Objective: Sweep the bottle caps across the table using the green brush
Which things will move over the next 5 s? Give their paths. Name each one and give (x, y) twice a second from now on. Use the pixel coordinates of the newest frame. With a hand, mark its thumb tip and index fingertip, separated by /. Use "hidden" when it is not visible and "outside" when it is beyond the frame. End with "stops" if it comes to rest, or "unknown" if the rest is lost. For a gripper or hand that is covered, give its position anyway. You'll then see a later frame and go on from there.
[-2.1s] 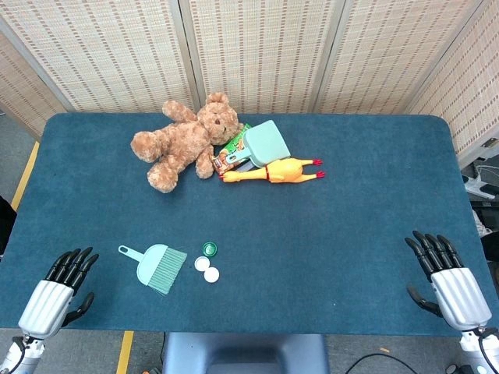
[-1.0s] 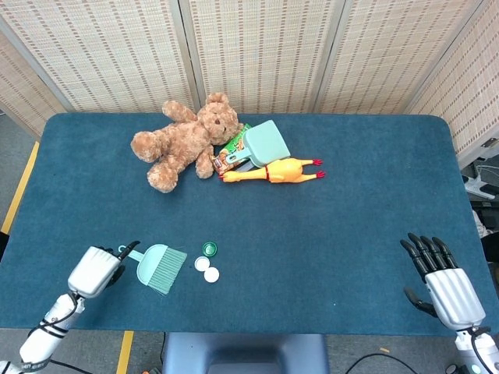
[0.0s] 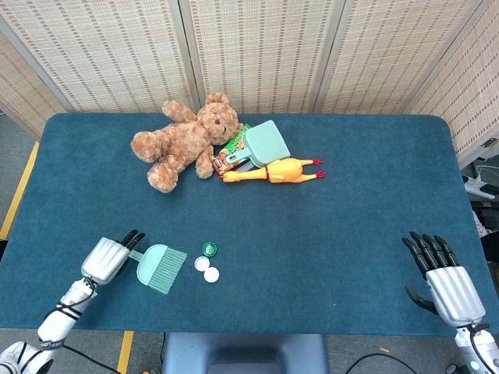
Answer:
mint green brush: (157, 267) (157, 267) (157, 268) (161, 267) (179, 274) (208, 280) (214, 271) (202, 255) (177, 240) (149, 226) (146, 229)
green bottle cap: (210, 249) (210, 249) (210, 249) (210, 249) (210, 249) (210, 249) (210, 249) hidden hidden hidden (177, 221)
white bottle cap: (211, 275) (211, 275) (211, 275) (211, 275) (211, 275) hidden hidden (194, 280) stops
left robot hand: (129, 258)/(144, 234) (132, 258)/(143, 245) (135, 260)/(143, 249) (135, 260)/(144, 250) (147, 262)/(158, 254) (172, 266)/(183, 259) (185, 265)/(192, 253) (176, 249)/(183, 238) (152, 234)/(157, 222) (125, 221)/(127, 209) (119, 225)/(121, 213)
right robot hand: (407, 286)/(403, 238) (405, 287)/(402, 239) (405, 288)/(402, 240) (403, 291)/(397, 243) (402, 295)/(396, 247) (403, 301)/(396, 252) (405, 304)/(398, 254) stops

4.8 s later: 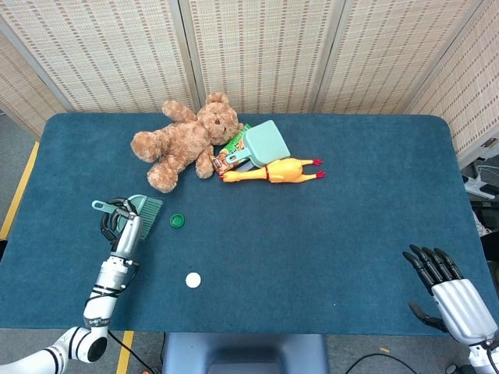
mint green brush: (132, 216) (168, 248) (186, 277) (187, 271) (169, 245) (144, 223) (155, 227) (177, 234) (176, 231) (162, 222) (135, 213)
white bottle cap: (193, 280) (193, 280) hidden hidden hidden (168, 237) hidden hidden hidden hidden hidden
left robot hand: (107, 213)/(108, 202) (138, 242)/(139, 230) (160, 268)/(163, 256) (162, 262)/(166, 250) (145, 240)/(149, 229) (121, 222)/(124, 211) (132, 225)/(136, 213) (154, 230)/(161, 219) (157, 225)/(165, 215) (144, 218)/(150, 206) (117, 211)/(120, 199)
right robot hand: (410, 303)/(403, 252) (406, 307)/(398, 256) (411, 307)/(404, 256) (414, 306)/(408, 254) (415, 305)/(410, 253) (416, 304)/(411, 253) (412, 307)/(406, 257) (407, 313)/(398, 262) (408, 311)/(399, 260) (410, 309)/(402, 258) (412, 308)/(404, 257)

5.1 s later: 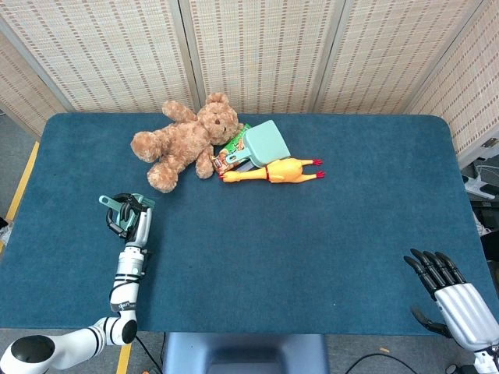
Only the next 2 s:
mint green brush: (129, 211) (115, 206) (161, 236) (165, 255) (164, 261)
left robot hand: (111, 210)/(114, 197) (96, 205)/(98, 192) (134, 229)/(131, 219) (126, 247)/(125, 240) (124, 256)/(123, 251)
right robot hand: (412, 308)/(405, 257) (410, 308)/(402, 257) (408, 310)/(399, 260) (405, 314)/(395, 264) (404, 314)/(393, 264)

